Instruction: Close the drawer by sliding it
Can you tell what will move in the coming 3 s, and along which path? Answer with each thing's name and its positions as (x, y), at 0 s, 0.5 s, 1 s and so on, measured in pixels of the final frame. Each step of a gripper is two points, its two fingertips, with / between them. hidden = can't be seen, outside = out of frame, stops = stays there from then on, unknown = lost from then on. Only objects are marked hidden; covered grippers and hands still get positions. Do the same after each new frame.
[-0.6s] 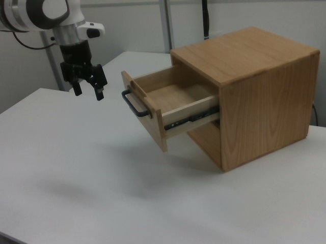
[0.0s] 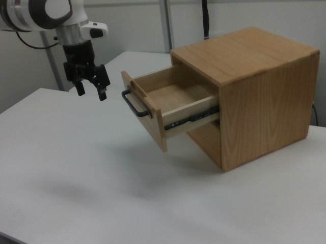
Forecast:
wooden drawer with black handle: (172, 103) (172, 103) (172, 103) (178, 101) (190, 96) (203, 92) (215, 87)
robot gripper: (81, 95)/(103, 100) (91, 95)/(107, 103) (101, 95)/(111, 106) (117, 94)/(124, 106) (140, 92)/(147, 103) (155, 88)/(163, 98) (170, 83)/(179, 92)

